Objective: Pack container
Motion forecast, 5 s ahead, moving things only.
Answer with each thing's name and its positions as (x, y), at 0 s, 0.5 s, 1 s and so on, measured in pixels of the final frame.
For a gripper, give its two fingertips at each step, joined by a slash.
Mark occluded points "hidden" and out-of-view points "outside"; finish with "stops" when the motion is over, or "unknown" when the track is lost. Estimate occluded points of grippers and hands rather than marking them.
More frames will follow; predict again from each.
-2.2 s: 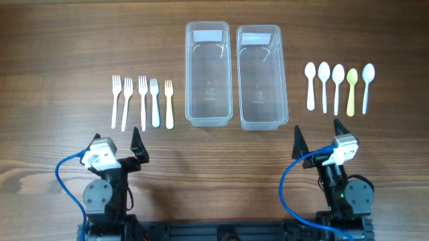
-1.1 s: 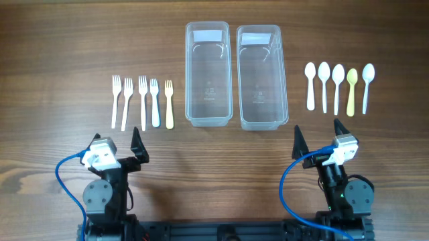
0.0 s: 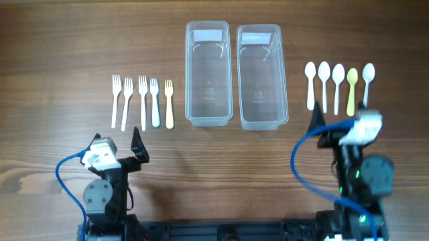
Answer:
white plastic spoon with wide handle: (310, 86) (310, 86) (310, 86) (310, 86) (310, 86) (310, 86) (310, 86) (317, 68) (325, 45) (309, 42) (271, 64)
robot's right gripper: (318, 101)/(359, 101) (310, 63)/(348, 61) (300, 73)/(335, 70) (306, 82)/(336, 81) (303, 88)/(328, 86) (305, 81)/(323, 79) (299, 93)/(316, 92) (307, 91)/(309, 91) (318, 63)/(320, 63) (296, 50)/(299, 50) (270, 70)/(273, 70)

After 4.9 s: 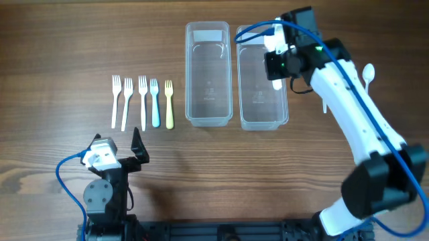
white plastic spoon with wide handle: (273, 60) (264, 80) (259, 92) stops
white plastic spoon: (324, 85) hidden hidden (324, 85) (324, 85) (324, 85) (324, 85) (324, 85) (324, 87) (326, 58) (294, 44)
robot's right gripper: (272, 66)/(275, 65) (251, 86)/(268, 83) (282, 54)/(312, 54) (347, 67)/(377, 72) (330, 86)/(346, 89) (316, 89)/(330, 90) (316, 85)/(330, 86) (316, 85)/(328, 86) (322, 86)/(323, 86) (329, 63)/(329, 63) (288, 42)/(289, 42)

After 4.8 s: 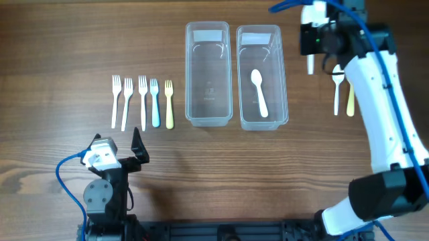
white plastic spoon: (309, 37) (271, 54) (249, 96) stops
white plastic spoon: (338, 87) hidden (338, 87) (338, 87) (338, 87) (338, 87) (338, 87) (338, 87) (335, 88) (334, 87) (317, 31)
robot's right gripper: (307, 36)/(308, 36) (270, 54)/(270, 54) (258, 67)/(269, 65) (330, 50)/(344, 51) (350, 67)/(363, 69) (338, 83)/(349, 85) (331, 94)/(342, 96) (328, 89)/(340, 90) (330, 90)/(335, 91) (334, 87)/(334, 87) (309, 34)/(310, 34)

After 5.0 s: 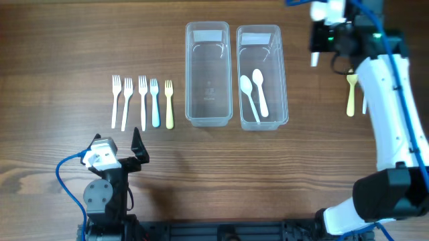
white plastic spoon: (317, 31) (265, 59) (251, 83) stops
yellow plastic spoon: (351, 92) hidden (351, 92) (351, 92) (351, 92) (351, 92) (349, 92) (334, 38) (277, 48) (265, 66) (257, 78)
robot's right gripper: (309, 34)/(310, 34) (260, 62)/(266, 61) (279, 52)/(292, 50) (365, 58)/(383, 62) (353, 84)/(368, 87) (344, 92)/(356, 95) (348, 95)/(350, 96) (329, 37)/(331, 37) (274, 50)/(276, 50) (260, 71)/(270, 69) (313, 38)/(341, 39)

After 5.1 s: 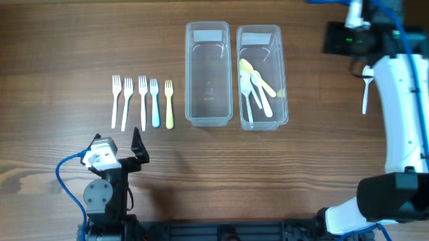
white plastic spoon: (367, 86) (367, 86) (367, 86) (367, 86) (356, 73) (319, 45) (278, 43) (260, 64) (250, 77) stops
robot's right gripper: (335, 40)/(365, 43) (381, 66)/(407, 73) (361, 86)/(382, 93) (360, 89)/(372, 93) (357, 88)/(357, 88) (322, 34)/(323, 34) (265, 54)/(266, 54) (253, 74)/(257, 73) (250, 61)/(274, 56) (333, 28)/(375, 31) (368, 34)/(412, 43)

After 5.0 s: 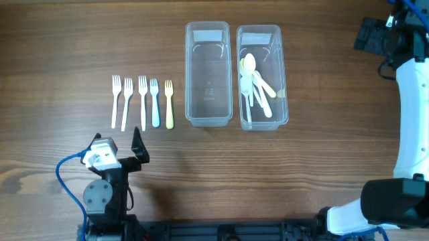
robot's left gripper: (101, 135)/(136, 129) (96, 127)/(134, 122) (100, 68)/(142, 73) (112, 66)/(151, 69) (123, 82)/(154, 73) (124, 89)/(147, 81) (132, 100)/(155, 95) (135, 98)/(149, 96) (135, 98)/(149, 97) (131, 102)/(143, 100) (131, 101)/(141, 100)

